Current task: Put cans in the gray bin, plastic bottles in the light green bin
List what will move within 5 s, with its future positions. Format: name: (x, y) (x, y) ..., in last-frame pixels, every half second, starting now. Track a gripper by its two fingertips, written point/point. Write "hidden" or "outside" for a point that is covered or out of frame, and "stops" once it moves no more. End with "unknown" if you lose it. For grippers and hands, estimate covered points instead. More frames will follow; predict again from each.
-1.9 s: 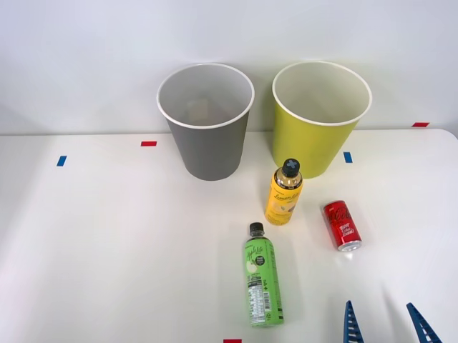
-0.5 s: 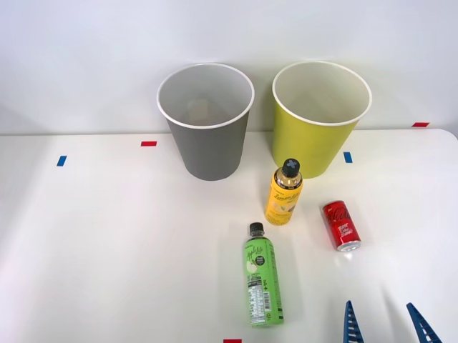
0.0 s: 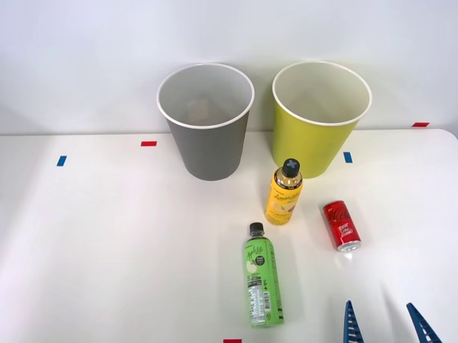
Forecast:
robot's right gripper: (352, 305)/(408, 307) (352, 305)/(408, 307) (352, 305)/(408, 307) (351, 306)/(406, 309) (352, 293)/(408, 295) (360, 274)/(416, 277) (365, 276)/(423, 280) (345, 250)/(397, 247) (337, 227)/(385, 222) (328, 215)/(373, 213) (325, 218)/(369, 216)

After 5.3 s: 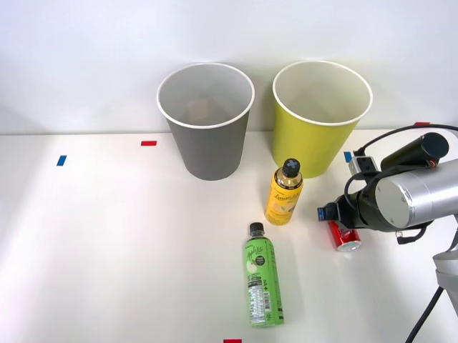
red soda can: (342, 226) (342, 226) (342, 226) (344, 226) (344, 227) (341, 211) (337, 195) (321, 161) (298, 114) (270, 73) (229, 58)
robot's right gripper: (323, 218)/(366, 216) (320, 217)/(362, 216) (319, 220)/(362, 219) (325, 219)/(357, 218) (337, 219)/(341, 219) (336, 214)/(340, 214) (330, 191)/(333, 190) (327, 148)/(330, 147) (306, 86)/(310, 86) (258, 53)/(262, 53) (215, 36)/(219, 35)

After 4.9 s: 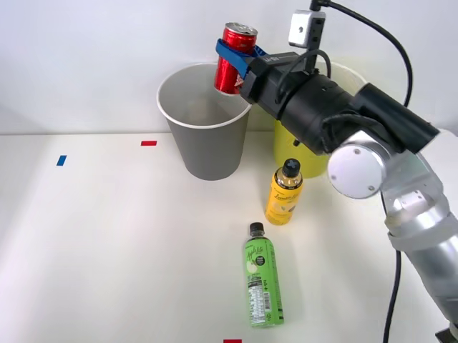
red soda can: (235, 59) (211, 55) (200, 63) (217, 114) (217, 132) (220, 131) stops
robot's right gripper: (227, 42)/(231, 42) (202, 40)/(205, 40) (182, 42)/(193, 40) (171, 50)/(213, 37) (191, 55)/(232, 44) (246, 80)/(287, 71) (304, 107)/(343, 105) (353, 143)/(392, 147) (377, 150)/(417, 160) (387, 164)/(430, 177) (388, 176)/(435, 190)

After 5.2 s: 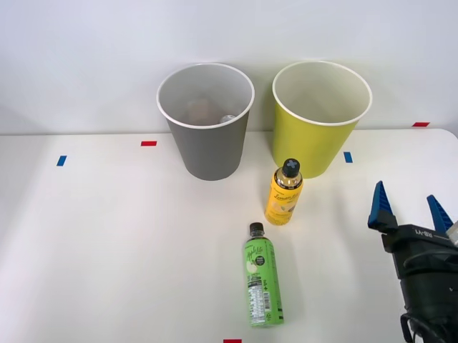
robot's right gripper: (383, 185)/(429, 198) (358, 224)/(407, 227) (354, 251)/(406, 251) (350, 265)/(399, 266) (342, 280)/(392, 276) (343, 285)/(393, 281) stops

